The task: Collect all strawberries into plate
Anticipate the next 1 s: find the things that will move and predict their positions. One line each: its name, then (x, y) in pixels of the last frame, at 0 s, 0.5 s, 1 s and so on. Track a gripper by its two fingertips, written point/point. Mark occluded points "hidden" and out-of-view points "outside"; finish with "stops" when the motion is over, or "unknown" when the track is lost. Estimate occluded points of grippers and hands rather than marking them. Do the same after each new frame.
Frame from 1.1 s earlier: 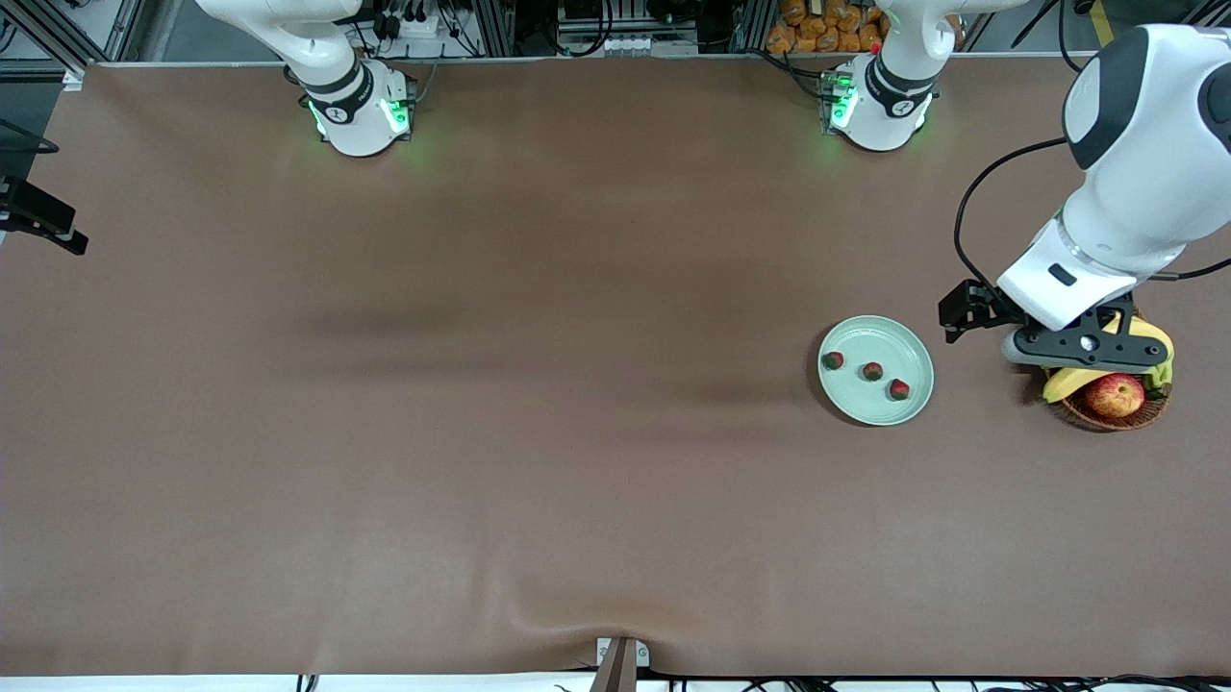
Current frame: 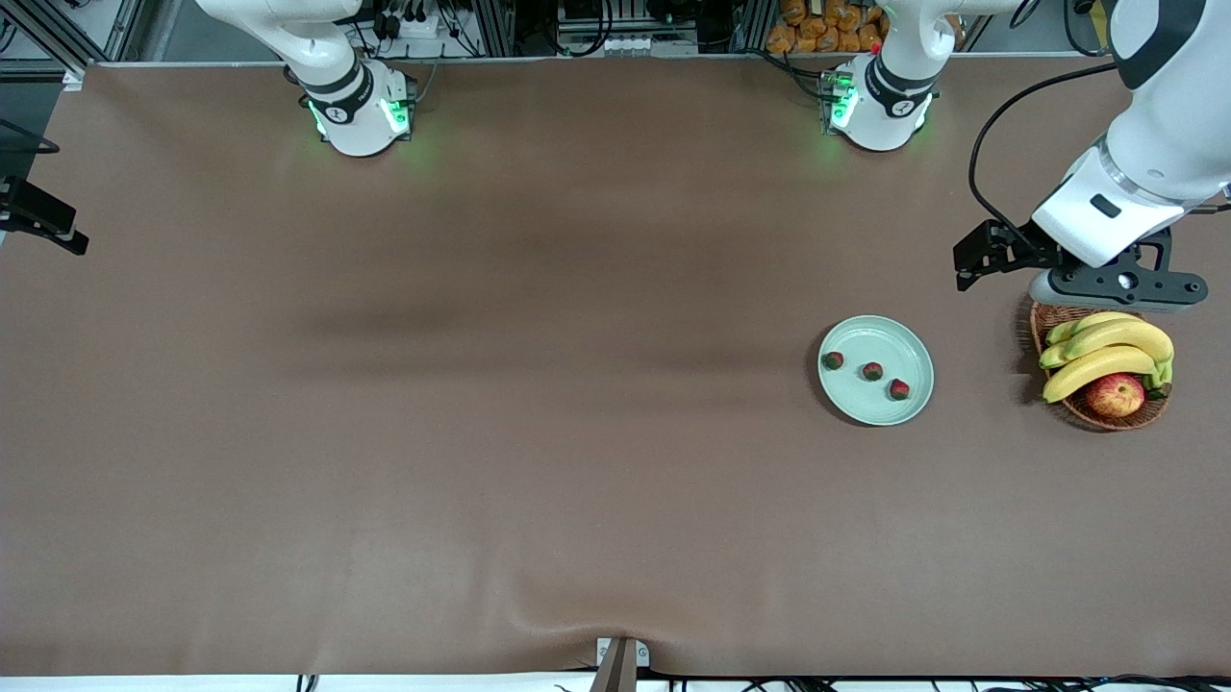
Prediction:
robot's left gripper: (962, 286)/(1041, 292) (975, 291)/(1054, 293) (1029, 296)/(1110, 296)

